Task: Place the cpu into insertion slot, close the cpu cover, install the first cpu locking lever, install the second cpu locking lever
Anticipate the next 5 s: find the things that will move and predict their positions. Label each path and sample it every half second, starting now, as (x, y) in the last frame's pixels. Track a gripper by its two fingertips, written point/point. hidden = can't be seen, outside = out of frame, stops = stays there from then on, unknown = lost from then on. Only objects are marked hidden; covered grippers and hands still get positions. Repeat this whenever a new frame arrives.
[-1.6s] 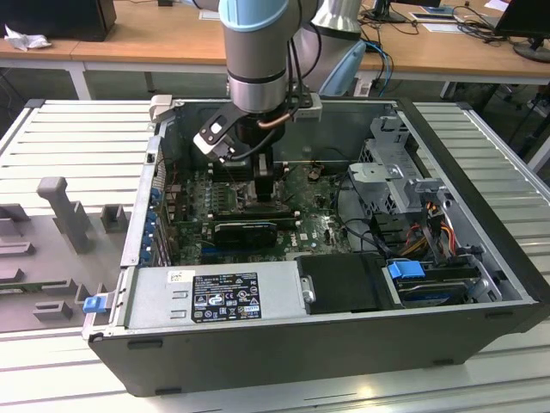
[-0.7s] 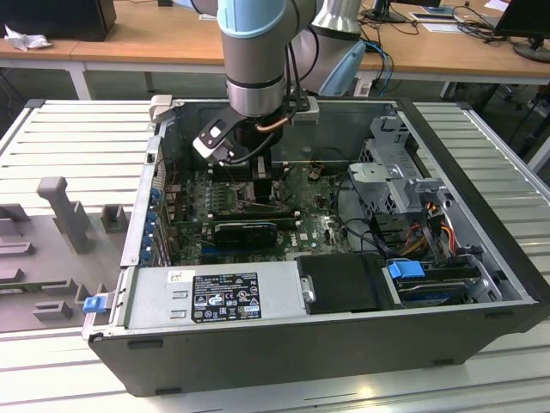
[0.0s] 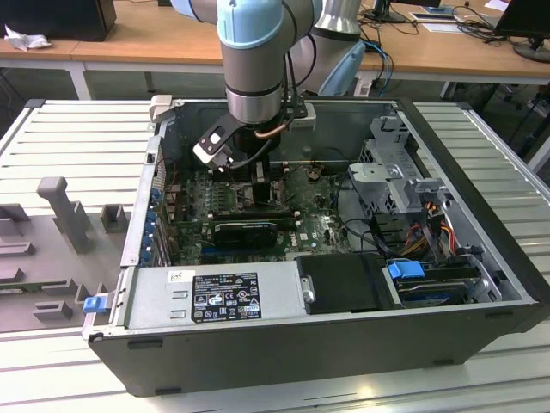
gripper: (261, 206)/(259, 189) (261, 207)/(259, 186) (261, 207)/(259, 187) (261, 206)/(259, 186) (261, 205)/(259, 185) (261, 202)/(259, 185) (261, 199)/(260, 192) (261, 194)/(261, 194) (261, 191)/(261, 191) (264, 188)/(264, 188) (266, 187)/(266, 187)

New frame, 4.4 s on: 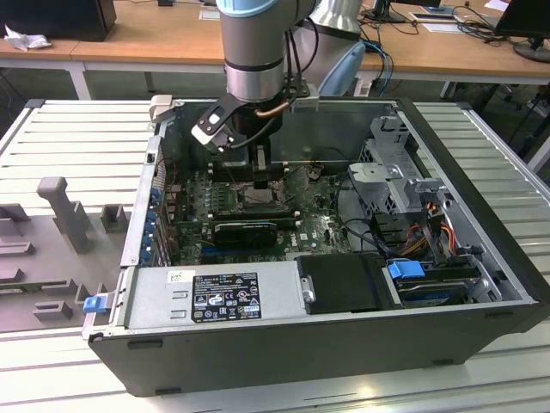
gripper: (262, 188)/(262, 188) (266, 188)/(266, 188) (267, 181)/(267, 181) (269, 173)/(269, 172) (281, 174)/(281, 174) (296, 177)/(296, 177) (309, 177)/(309, 177) (318, 177)/(318, 177) (320, 178)/(320, 178) (316, 179)/(316, 179) (312, 179)/(312, 179)

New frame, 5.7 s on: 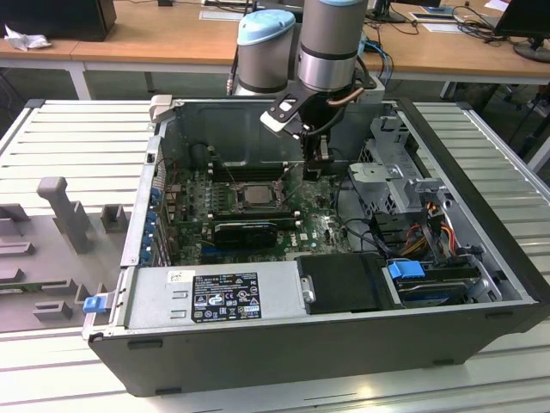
metal CPU socket cover: (290, 182) (288, 180) (286, 180) (285, 179) (284, 179) (283, 179) stops
gripper: (308, 180)/(308, 179) (304, 180)/(304, 179) (302, 180)/(302, 179) (300, 180)/(300, 179) (298, 180)/(298, 179) (297, 180)/(297, 179) (295, 180)/(295, 180) (294, 180)/(294, 180) stops

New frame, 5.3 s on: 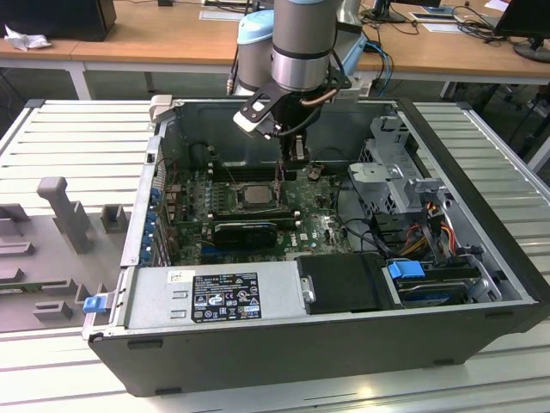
metal CPU socket cover: (278, 179) (275, 181) (264, 191) (260, 194) stops
gripper: (289, 180)/(289, 180) (287, 180)/(287, 180) (285, 180)/(285, 180) (282, 180)/(282, 180) (278, 180)/(278, 180) (270, 184)/(270, 184) (262, 186)/(262, 186) (259, 186)/(259, 186) (257, 186)/(257, 186) (257, 179)/(257, 179) (258, 172)/(258, 172)

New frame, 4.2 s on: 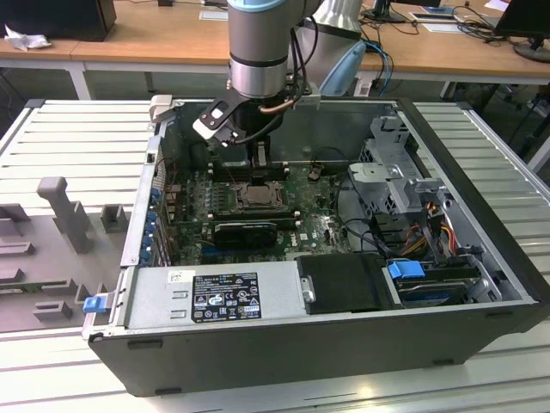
gripper: (257, 185)/(257, 185) (258, 176)/(258, 176) (258, 169)/(258, 169) stops

